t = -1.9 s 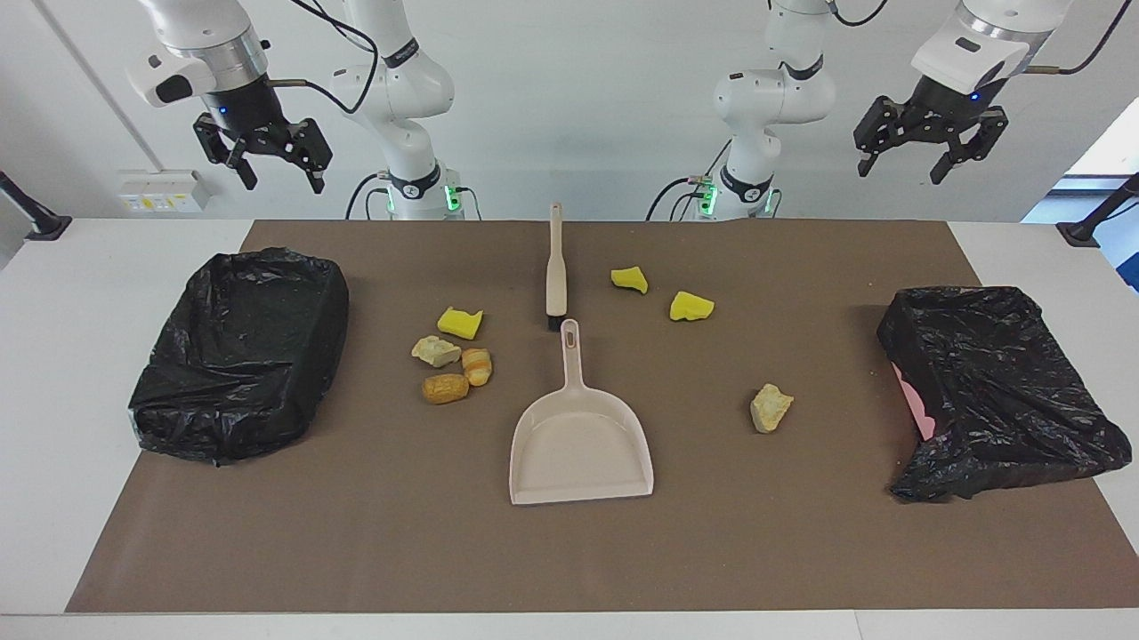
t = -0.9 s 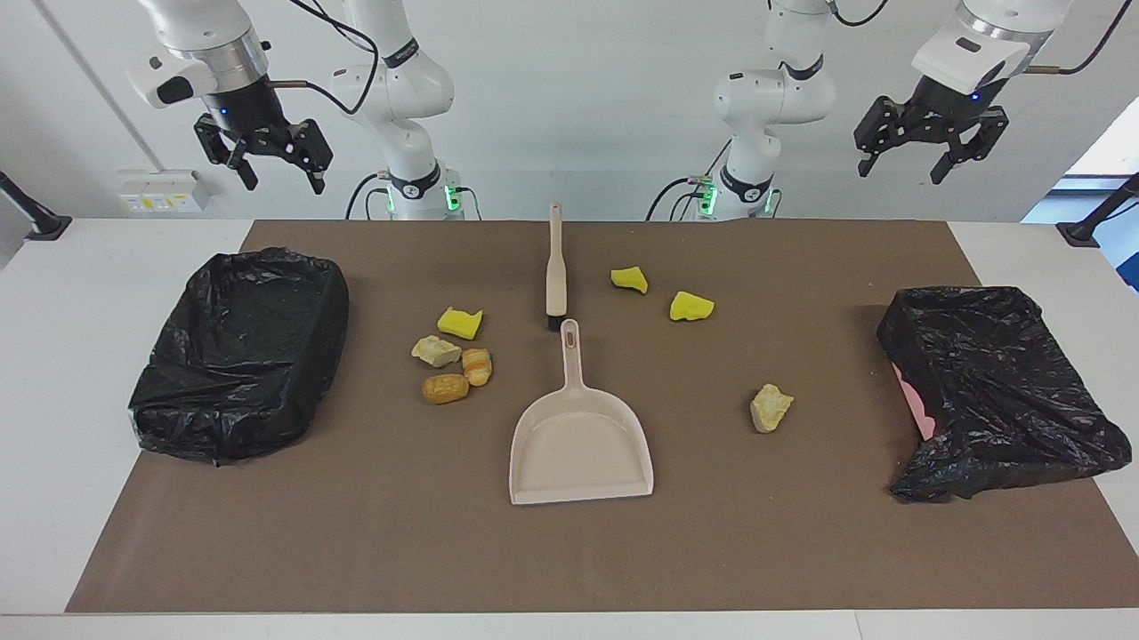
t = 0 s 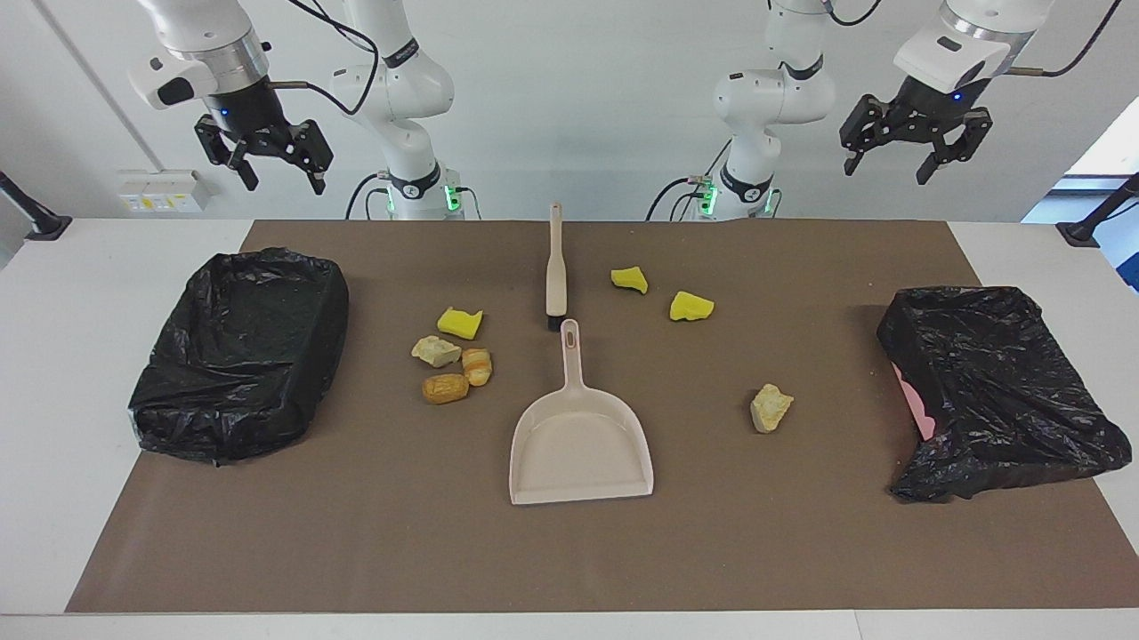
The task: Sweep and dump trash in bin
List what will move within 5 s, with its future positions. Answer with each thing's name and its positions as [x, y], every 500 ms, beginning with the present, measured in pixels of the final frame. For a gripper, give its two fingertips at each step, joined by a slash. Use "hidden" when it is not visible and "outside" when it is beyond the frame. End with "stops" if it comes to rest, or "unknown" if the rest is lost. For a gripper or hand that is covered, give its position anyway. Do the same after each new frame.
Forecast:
beige hand brush: [555, 272] [555, 272] [555, 272] [555, 272] [555, 272] [555, 272] [555, 272] [557, 274] [567, 264] [586, 251] [612, 254]
robot's left gripper: [852, 171]/[919, 178] [803, 165]/[867, 176] [721, 176]/[781, 188] [630, 202]/[683, 211] [575, 218]/[621, 226] [549, 238]/[590, 245] [546, 240]/[586, 245] [556, 244]/[575, 246] [567, 233]/[578, 234] [593, 212]/[604, 214] [619, 213]/[630, 215]
robot's right gripper: [256, 187]/[318, 191] [256, 187]/[319, 191] [257, 187]/[319, 191] [257, 188]/[319, 192] [257, 188]/[319, 192] [257, 188]/[319, 192] [257, 188]/[319, 192] [253, 188]/[315, 192] [253, 188]/[315, 192] [258, 189]/[320, 193] [299, 214]/[363, 213]

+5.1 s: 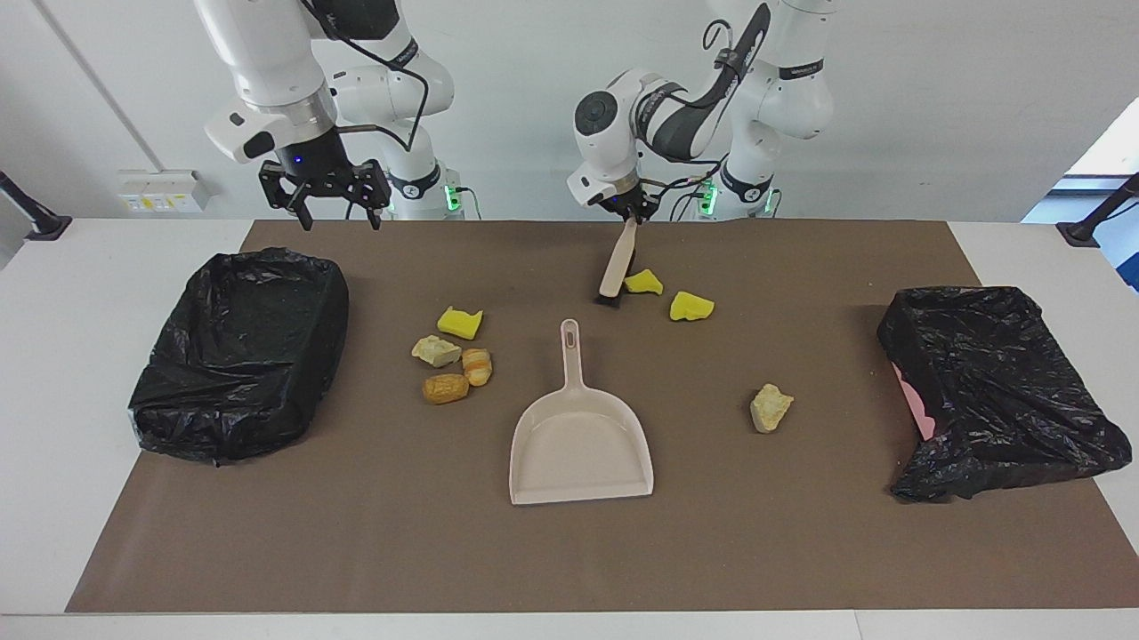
beige hand brush: [619, 256] [678, 294] [724, 321] [769, 322] [807, 316] [821, 323] [824, 331] [825, 333] [822, 337] [808, 337] [758, 330]
beige dustpan: [580, 436] [580, 436] [580, 436] [580, 436] [580, 436] [577, 436] [572, 434] [581, 417] [600, 374] [614, 351] [623, 343]
yellow sponge piece: [643, 281] [697, 304] [731, 334] [727, 354] [714, 359] stops
yellow sponge piece: [690, 306] [719, 318] [757, 337] [763, 343] [762, 343] [762, 343] [762, 343] [762, 343] [762, 343] [758, 342] [730, 333]
robot's left gripper: [628, 221]/[639, 223] [673, 253]/[686, 254] [710, 284]/[723, 284] [763, 279]/[776, 279] [785, 279]/[799, 278] [800, 284]/[813, 282] [798, 296]/[811, 295] [800, 298]/[812, 296] [799, 301]/[811, 299] [789, 303]/[802, 302] [748, 296]/[760, 297]
robot's right gripper: [313, 228]/[376, 228] [376, 285]/[435, 285] [455, 329]/[511, 333] [516, 366]/[570, 367] [550, 356]/[600, 353] [552, 359]/[583, 357] [558, 359]/[575, 358] [503, 339]/[517, 330] [512, 335]/[519, 321] [538, 336]/[540, 323] [551, 329]/[554, 316]

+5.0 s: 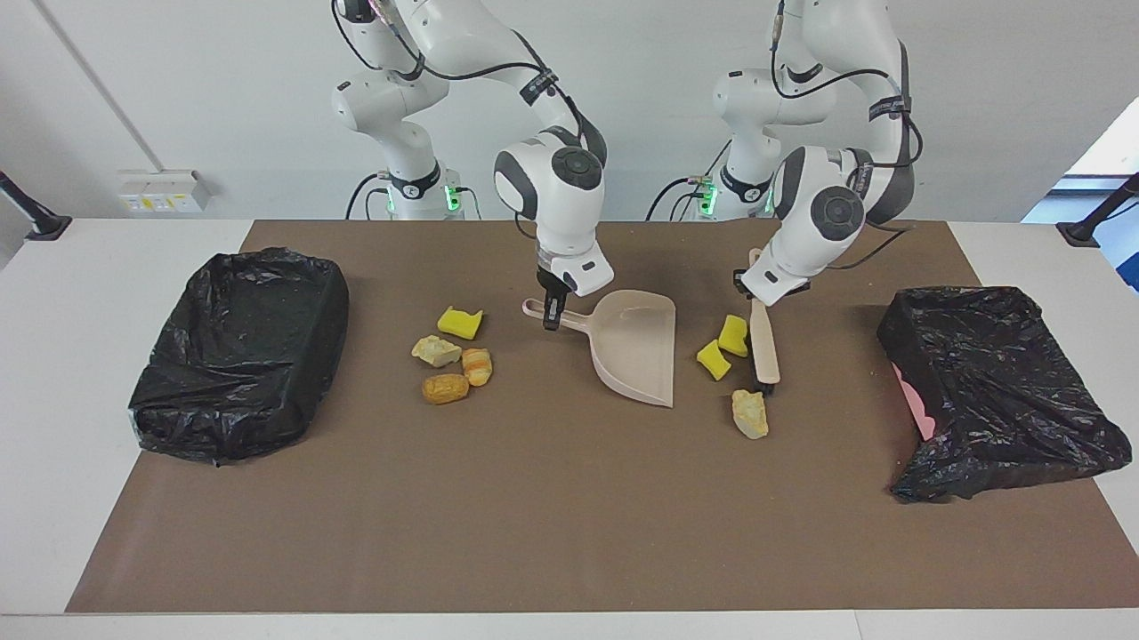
beige hand brush: [762, 331] [685, 316] [687, 318] [747, 344] [790, 398] [768, 414] [724, 384] [672, 348] [675, 329] [697, 321] [674, 304]
beige dustpan: [623, 343] [623, 343] [625, 346] [629, 350] [632, 350] [632, 350] [632, 350] [632, 350] [632, 350] [590, 350] [512, 328]
yellow sponge piece: [714, 359] [644, 337] [629, 333] [631, 338] [634, 340] [634, 340] [634, 340] [627, 327] [626, 325] [586, 322] [509, 296]
yellow sponge piece: [733, 334] [663, 314] [647, 315] [659, 325] [662, 325] [662, 325] [662, 325] [657, 322] [657, 322] [624, 320] [551, 296]
pale bread chunk: [749, 412] [742, 412] [742, 412] [742, 412] [742, 412] [731, 408] [691, 392] [640, 357] [633, 355] [593, 354] [516, 332]
robot's left gripper: [751, 297]/[764, 297] [684, 276]/[696, 279] [673, 268]/[686, 271] [743, 298]/[757, 300] [788, 357]/[803, 359] [777, 370]/[791, 374] [744, 340]/[757, 346] [694, 303]/[705, 309] [701, 282]/[713, 289] [701, 274]/[714, 277] [662, 264]/[675, 263]
robot's right gripper: [551, 329]/[553, 317] [552, 328]/[554, 316] [552, 328]/[554, 316] [557, 323]/[563, 311] [558, 322]/[564, 310] [558, 322]/[564, 310] [558, 322]/[564, 310] [558, 322]/[564, 310] [558, 322]/[564, 311] [516, 320]/[523, 308] [423, 295]/[432, 281]

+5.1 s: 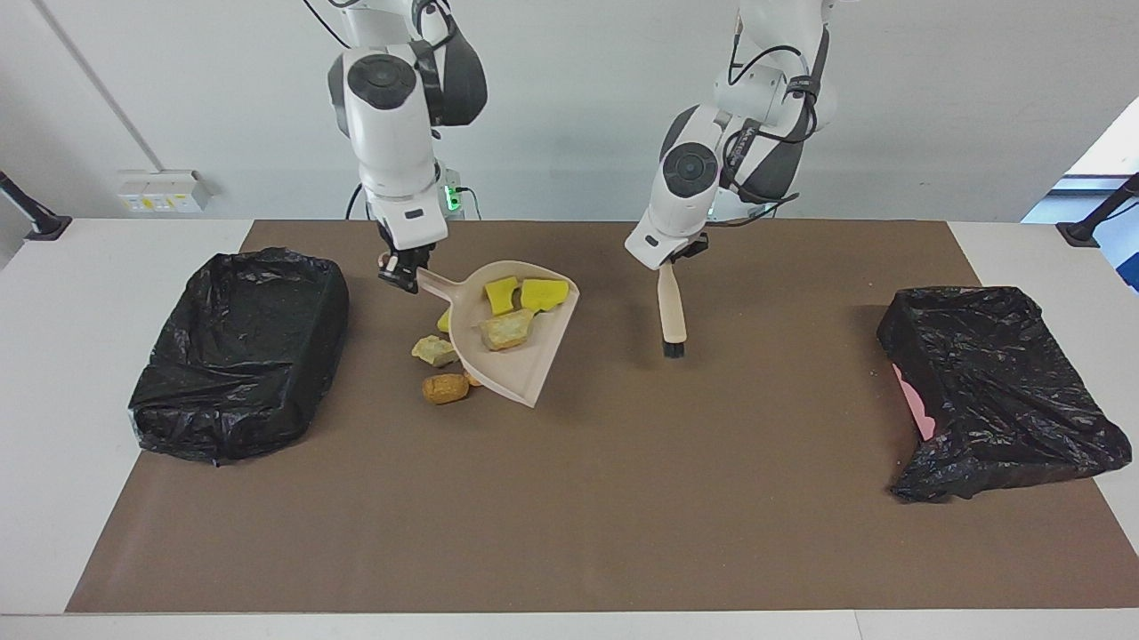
beige hand brush: [671, 302] [622, 258] [612, 247] stops
beige dustpan: [504, 325] [373, 288] [238, 272] [186, 285] [195, 291] [201, 284] [181, 282] [213, 276] [335, 299] [460, 341] [535, 377]
yellow sponge piece: [500, 293] [377, 257] [248, 244] [202, 259] [223, 275] [258, 279] [251, 293] hidden hidden [233, 311] [233, 311]
yellow sponge piece: [543, 293] [420, 256] [293, 245] [241, 260] [257, 270] [288, 288] [280, 290] hidden hidden [278, 292] [278, 292]
pale bread chunk: [507, 329] [381, 291] [247, 276] [197, 291] [233, 309] [290, 338] stops
robot's left gripper: [656, 260]/[669, 259] [613, 220]/[624, 220] [599, 215]/[610, 214] [599, 215]/[610, 215] [601, 219]/[612, 218] [583, 218]/[621, 218] [600, 248]/[648, 250] [675, 284]/[734, 286] [786, 237]/[853, 239] [800, 187]/[865, 191] [826, 196]/[890, 202]
robot's right gripper: [411, 290]/[420, 276] [274, 251]/[286, 237] [133, 228]/[149, 216] [72, 233]/[87, 221] [82, 246]/[93, 233] [94, 243]/[102, 230] [70, 241]/[77, 226] [69, 208]/[79, 195] [224, 232]/[239, 223] [410, 259]/[427, 255] [513, 289]/[531, 288]

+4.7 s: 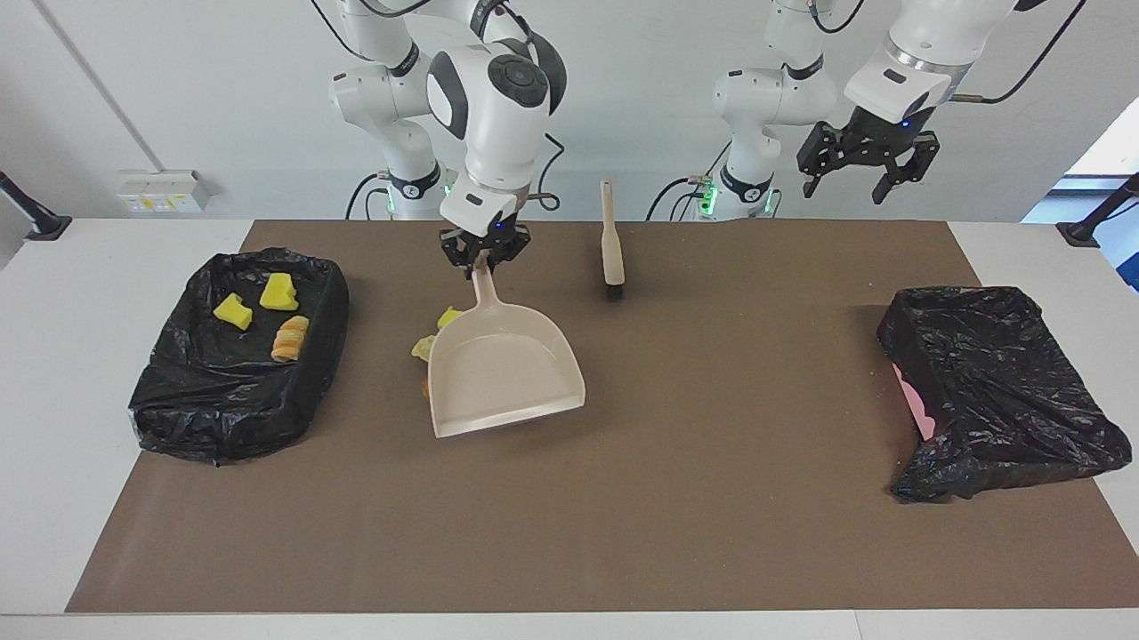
beige dustpan: [502, 361] [567, 391] [629, 416] stops
robot's left gripper: [811, 193]/[875, 199] [834, 191]/[899, 198] [833, 189]/[899, 198] [832, 187]/[898, 196] [832, 187]/[898, 196] [838, 193]/[905, 202] [788, 249]/[854, 261] [702, 302]/[761, 315] [634, 348]/[687, 357] [618, 349]/[668, 359] [610, 348]/[659, 356]
robot's right gripper: [468, 276]/[486, 274] [563, 305]/[581, 306] [619, 338]/[636, 338] [615, 342]/[632, 343] [591, 307]/[639, 309] [584, 223]/[632, 223] [589, 210]/[630, 208] [588, 206]/[627, 205] [588, 205]/[626, 203] [599, 208]/[615, 207] [593, 215]/[605, 214]

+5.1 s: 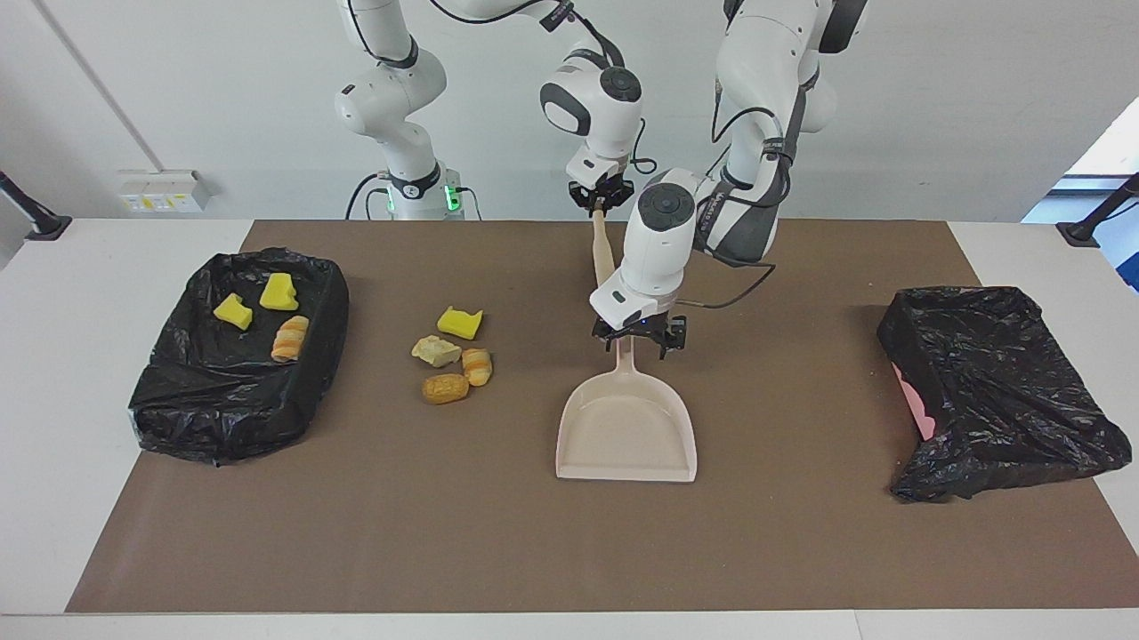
beige hand brush: [603, 254] [545, 264] [469, 295] [395, 327] [400, 332] [453, 326] [526, 309] [520, 295] [464, 299] [403, 356] [432, 384]
beige dustpan: [625, 418] [625, 418] [616, 417] [606, 393] [602, 358] [600, 328] [595, 316] stops
yellow sponge piece: [459, 322] [459, 322] [459, 322] [459, 322] [459, 322] [482, 312] [526, 292] [531, 289] [529, 310] stops
pale bread chunk: [436, 350] [436, 350] [436, 350] [436, 350] [445, 348] [483, 336] [550, 310] [568, 299] stops
small striped croissant piece: [477, 366] [477, 366] [477, 366] [477, 366] [479, 365] [505, 363] [560, 357] [574, 355] stops
robot's left gripper: [610, 348]/[659, 355] [606, 345]/[650, 350] [614, 347]/[630, 349] [624, 326]/[640, 331] [648, 300]/[660, 310] [654, 276]/[662, 287] stops
robot's right gripper: [590, 216]/[601, 216] [537, 212]/[550, 212] [456, 245]/[469, 246] [382, 275]/[396, 275] [396, 280]/[409, 279] [429, 282]/[442, 280] [514, 265]/[526, 262] [511, 240]/[523, 236] [443, 246]/[456, 244] [377, 302]/[391, 300] [409, 327]/[422, 323]

